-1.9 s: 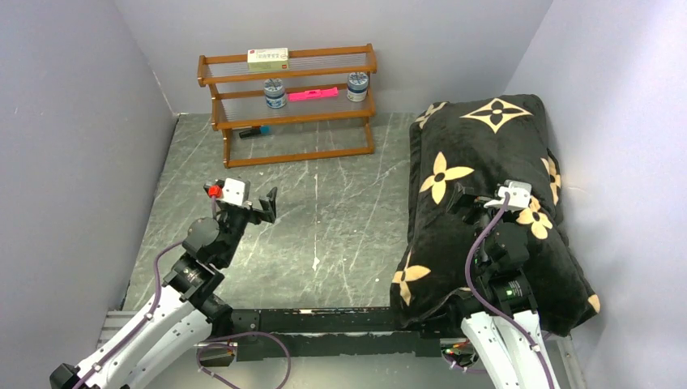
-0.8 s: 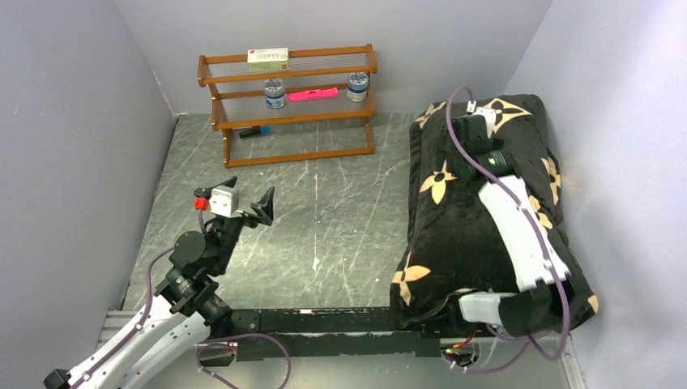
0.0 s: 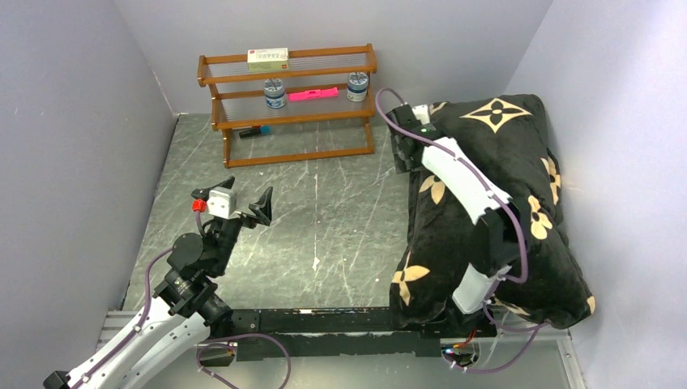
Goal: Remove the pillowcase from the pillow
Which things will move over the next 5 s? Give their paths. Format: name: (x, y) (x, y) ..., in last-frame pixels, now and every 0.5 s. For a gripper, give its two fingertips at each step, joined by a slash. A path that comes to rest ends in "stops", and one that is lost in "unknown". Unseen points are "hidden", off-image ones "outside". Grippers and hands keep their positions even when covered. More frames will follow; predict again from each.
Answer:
black pillow with flower-patterned pillowcase: (488, 215) (488, 215) (488, 215) (486, 212) (453, 204) (444, 201) (440, 200) (439, 200) (438, 200) (436, 200) (429, 200)
robot's left gripper: (237, 176)/(272, 186) (239, 177)/(273, 187) (239, 177)/(273, 187) (239, 178)/(274, 188) (238, 178)/(273, 187) (239, 178)/(273, 187) (241, 178)/(275, 188) (243, 179)/(277, 190) (242, 179)/(276, 190) (250, 181)/(283, 193) (280, 172)/(308, 190)
robot's right gripper: (413, 168)/(445, 164) (423, 186)/(446, 173) (437, 183)/(437, 182) (417, 174)/(418, 173) (397, 153)/(398, 153) (384, 153)/(385, 153) (393, 128)/(422, 130) (462, 140)/(491, 155) (482, 146)/(499, 169) (458, 159)/(469, 172) (452, 162)/(452, 163)

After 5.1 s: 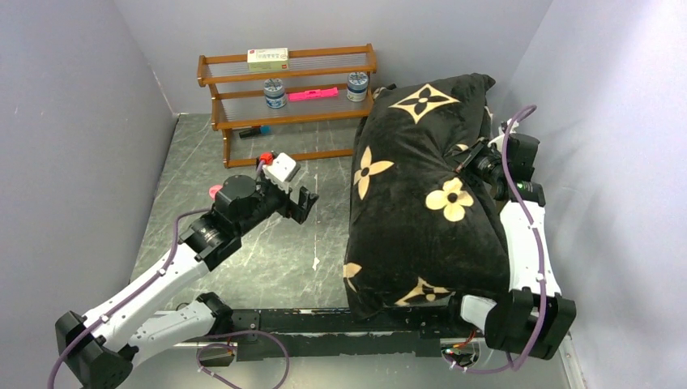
black pillow with flower-patterned pillowcase: (427, 200) (424, 200) (425, 201) (423, 203) (395, 210) (385, 212) (378, 214) stops
robot's left gripper: (292, 175)/(318, 196) (315, 204)/(335, 224) (338, 250)/(355, 270) (360, 256)/(362, 259) (328, 218)/(328, 219) (294, 206)/(294, 206) (284, 207)/(284, 207) (267, 171)/(297, 184) (331, 165)/(355, 184) (344, 192)/(365, 212) (326, 181)/(350, 198)
robot's right gripper: (442, 161)/(443, 161) (431, 176)/(431, 176) (436, 177)/(436, 177) (437, 180)/(438, 180) (431, 192)/(432, 192) (416, 215)/(418, 216) (441, 184)/(470, 192) (444, 161)/(473, 175) (430, 164)/(456, 175) (437, 176)/(464, 191) (452, 176)/(478, 194)

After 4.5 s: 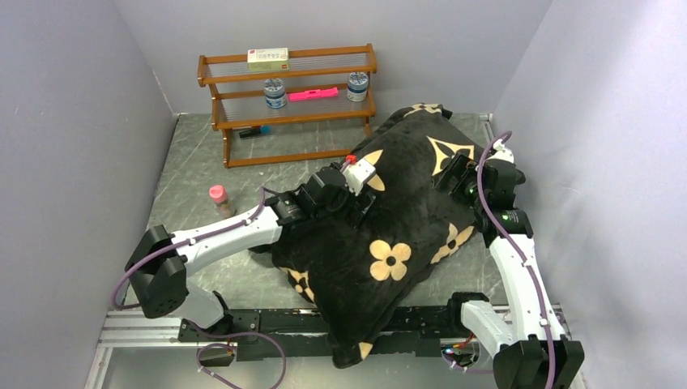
black pillow with flower-patterned pillowcase: (381, 221) (379, 220) (377, 218) (376, 217) (376, 217) (374, 215) (371, 214) (370, 214) (368, 212) (374, 211) (380, 211)
robot's left gripper: (345, 192)/(366, 212) (328, 182)/(352, 199) (322, 181)/(346, 198) (322, 181)/(345, 199) (319, 183)/(343, 200) (329, 189)/(353, 212) (380, 222)/(401, 253) (381, 247)/(397, 275) (360, 243)/(371, 258) (365, 236)/(365, 237) (371, 230)/(371, 231)
robot's right gripper: (436, 176)/(463, 190) (452, 176)/(478, 194) (437, 184)/(462, 199) (457, 181)/(481, 201) (448, 177)/(465, 195) (444, 179)/(445, 179) (442, 175)/(442, 176) (440, 175)/(440, 176) (435, 174)/(435, 175) (441, 160)/(442, 161) (462, 152)/(463, 152)

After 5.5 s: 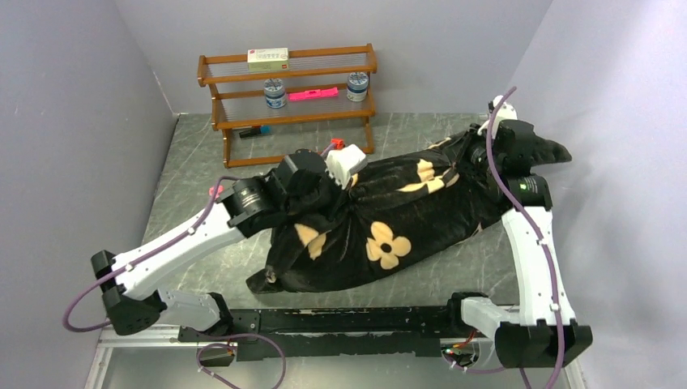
black pillow with flower-patterned pillowcase: (386, 211) (381, 202) (375, 194) (373, 187) (366, 183) (360, 180) (347, 176) (343, 174) (343, 175) (344, 175) (349, 187)
robot's left gripper: (350, 200)/(351, 200) (336, 167)/(347, 176) (305, 152)/(335, 170) (295, 148)/(326, 164) (296, 141)/(325, 157) (297, 142)/(326, 158) (292, 138)/(325, 156) (282, 182)/(312, 197) (288, 197)/(318, 207) (315, 202)/(316, 202) (314, 197)/(315, 197)
robot's right gripper: (446, 150)/(448, 151) (429, 129)/(452, 132) (429, 144)/(457, 147) (427, 147)/(455, 150) (418, 167)/(444, 173) (420, 174)/(435, 178) (419, 164)/(419, 164) (411, 153)/(412, 153) (406, 155)/(406, 155) (405, 156)/(406, 156) (424, 152)/(424, 152)

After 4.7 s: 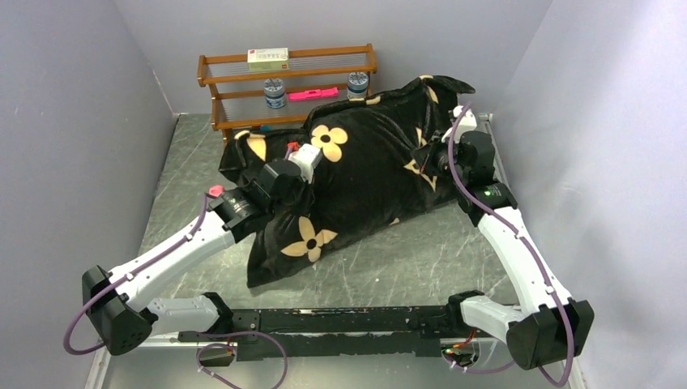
black pillow with flower-patterned pillowcase: (345, 175) (352, 197) (355, 207) (354, 209) (354, 209) (354, 210) (354, 209) (354, 208) (354, 208) (358, 203) (362, 196)
robot's left gripper: (314, 199)/(314, 199) (314, 196)/(314, 196) (310, 208)/(310, 208) (297, 191)/(318, 203) (277, 202)/(307, 214) (284, 219)/(309, 226) (303, 212)/(303, 212) (298, 214)/(298, 214) (298, 212)/(298, 213) (298, 185)/(299, 185) (303, 155)/(303, 155)
robot's right gripper: (412, 153)/(413, 153) (430, 156)/(430, 156) (423, 175)/(424, 175) (422, 182)/(451, 183) (423, 189)/(455, 192) (411, 197)/(441, 199) (408, 199)/(428, 199) (400, 168)/(429, 166) (396, 174)/(413, 173) (409, 181)/(409, 181) (400, 200)/(400, 200)

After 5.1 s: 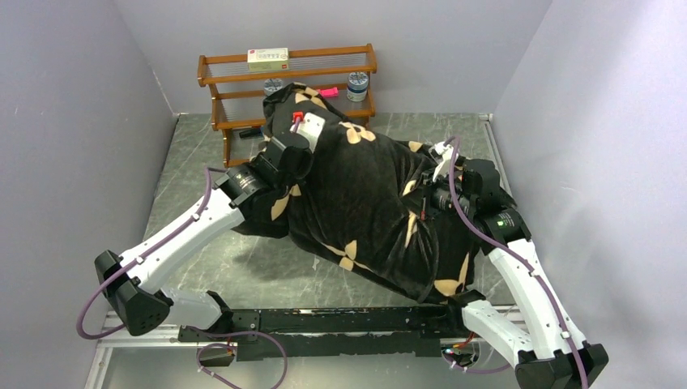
black pillow with flower-patterned pillowcase: (363, 196) (357, 204) (355, 206) (353, 205) (350, 205) (342, 202) stops
robot's left gripper: (299, 161)/(300, 161) (295, 184)/(295, 184) (290, 186)/(290, 186) (281, 183)/(281, 183) (266, 178)/(267, 178) (256, 163)/(256, 163) (258, 160)/(261, 160) (288, 157)/(309, 166) (326, 178)/(348, 193) (362, 177)/(384, 195) (392, 185)/(417, 206)
robot's right gripper: (399, 200)/(399, 200) (404, 192)/(404, 192) (396, 194)/(408, 190) (391, 192)/(417, 181) (391, 184)/(418, 173) (401, 193)/(430, 184) (390, 221)/(410, 213) (378, 217)/(393, 209) (404, 205)/(433, 197) (432, 192)/(467, 196) (414, 196)/(444, 200)

